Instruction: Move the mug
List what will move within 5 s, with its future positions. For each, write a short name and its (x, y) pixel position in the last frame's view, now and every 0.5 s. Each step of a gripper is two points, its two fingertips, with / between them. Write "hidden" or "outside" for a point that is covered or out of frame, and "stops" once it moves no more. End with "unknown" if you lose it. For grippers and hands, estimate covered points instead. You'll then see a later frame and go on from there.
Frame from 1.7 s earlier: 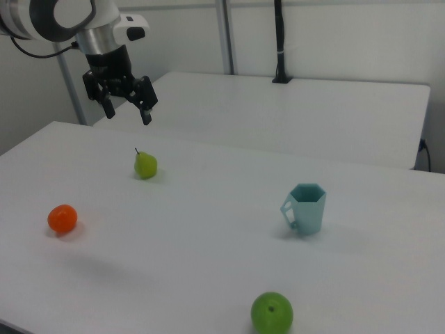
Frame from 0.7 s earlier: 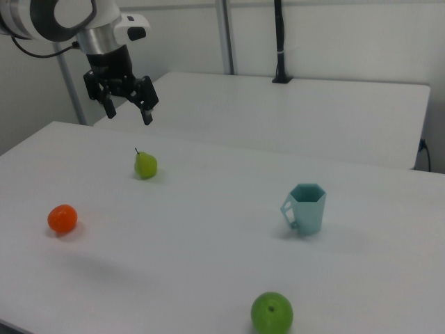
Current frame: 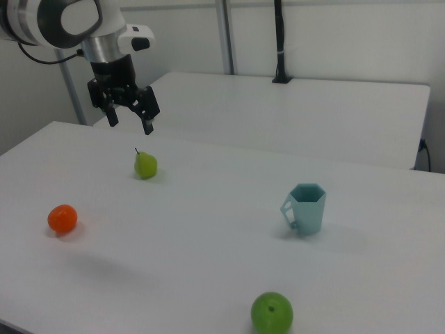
gripper: (149, 132)/(117, 125) (185, 142)/(163, 130) (224, 159)/(210, 143) (262, 186)/(249, 169) (284, 211)/(272, 192) (290, 221)/(277, 203) (295, 222)/(283, 205) (295, 225)/(286, 213) (294, 228)/(286, 217) (295, 226)/(290, 219) (296, 225)/(292, 220)

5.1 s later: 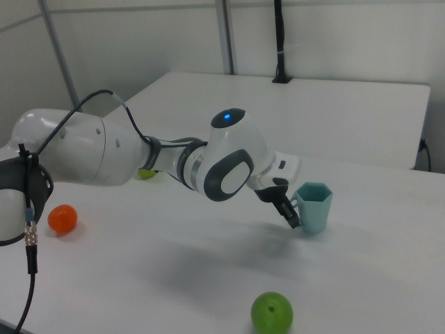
light blue hexagonal mug: (312, 207) (309, 190) (293, 169) (230, 133) (170, 133) (132, 178) (145, 206) (156, 223) (165, 229) (170, 232) (170, 232)
gripper: (296, 225)/(292, 220) (296, 223)/(292, 217) (285, 187)/(281, 182) (220, 138)/(216, 134) (150, 144)/(144, 142) (116, 196)/(108, 195) (134, 226)/(126, 224) (156, 250)/(149, 248) (163, 251)/(155, 249) (167, 261)/(150, 257) (162, 253)/(131, 244)

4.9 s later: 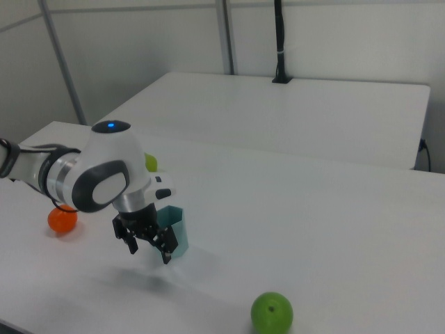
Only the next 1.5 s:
gripper: (168, 261)/(137, 252) (144, 187)/(111, 180) (104, 133)/(77, 123) (127, 116)/(98, 107)

